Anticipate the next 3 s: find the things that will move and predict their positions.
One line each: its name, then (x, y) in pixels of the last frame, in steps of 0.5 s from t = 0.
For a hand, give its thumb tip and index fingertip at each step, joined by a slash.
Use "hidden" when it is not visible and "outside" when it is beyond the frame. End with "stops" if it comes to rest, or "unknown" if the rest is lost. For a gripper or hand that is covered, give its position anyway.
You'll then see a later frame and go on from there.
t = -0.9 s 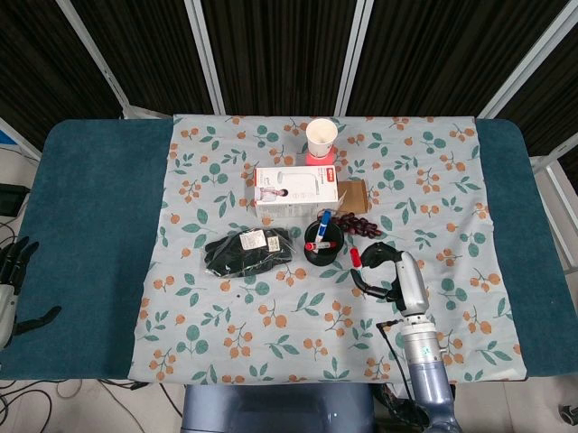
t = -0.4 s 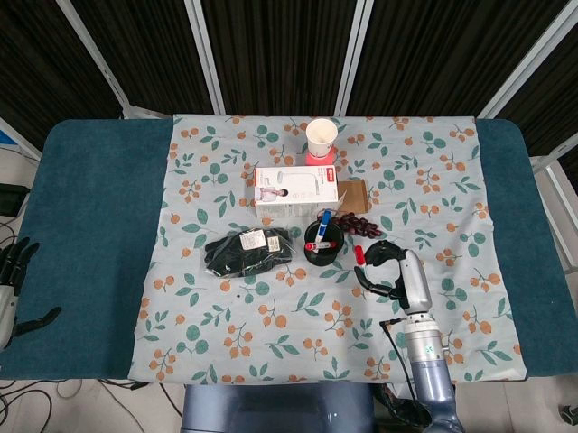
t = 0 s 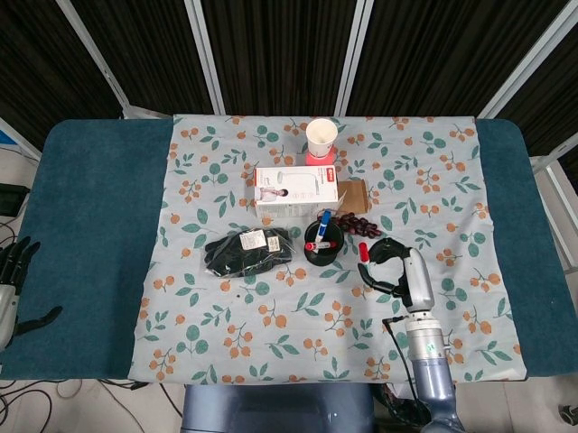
marker with red cap: (365, 258) (363, 255) (344, 237) (336, 226) (330, 221) (325, 235) (319, 250)
right robot hand: (359, 264)/(369, 258) (358, 262)/(368, 255) (340, 244)/(350, 236) (331, 234)/(340, 225) (325, 231)/(333, 219) (322, 238)/(330, 217) (320, 243)/(328, 211)

